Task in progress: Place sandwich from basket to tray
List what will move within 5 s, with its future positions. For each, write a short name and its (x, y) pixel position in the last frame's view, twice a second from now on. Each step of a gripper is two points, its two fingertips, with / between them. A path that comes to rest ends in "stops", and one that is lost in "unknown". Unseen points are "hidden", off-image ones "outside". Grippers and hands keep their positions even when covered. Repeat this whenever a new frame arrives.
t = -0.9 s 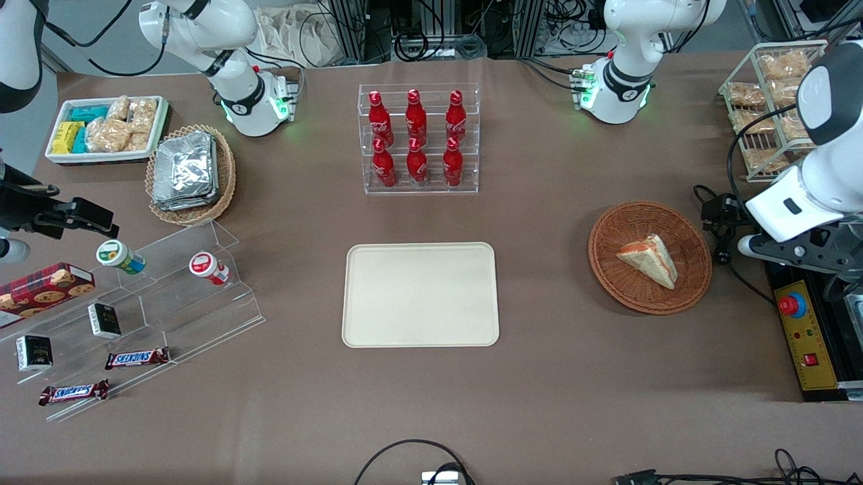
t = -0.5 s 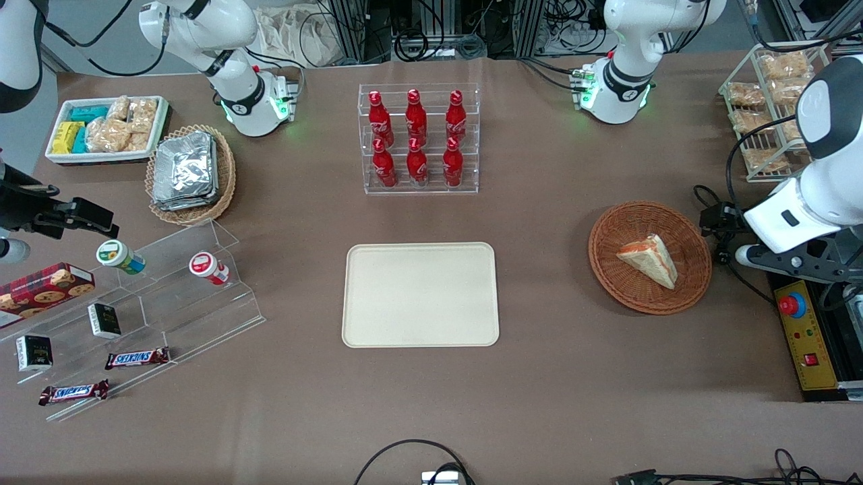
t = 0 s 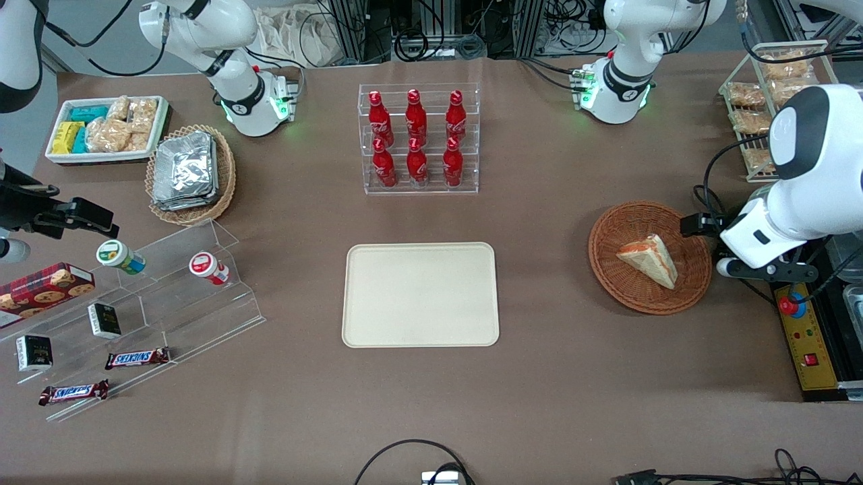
triangular sandwich: (649, 259) (649, 259) (649, 259) (649, 259) (649, 260) (629, 263) (599, 266) (583, 268) hidden hidden (479, 290)
gripper: (687, 232)/(736, 235) (668, 249)/(707, 234) (653, 259)/(677, 232) (645, 263)/(662, 233) (641, 267)/(651, 244) (654, 264)/(659, 251) (636, 258)/(642, 250) (525, 261)/(534, 260) (477, 276)/(485, 276) (474, 277)/(487, 277) (469, 292)/(507, 288)

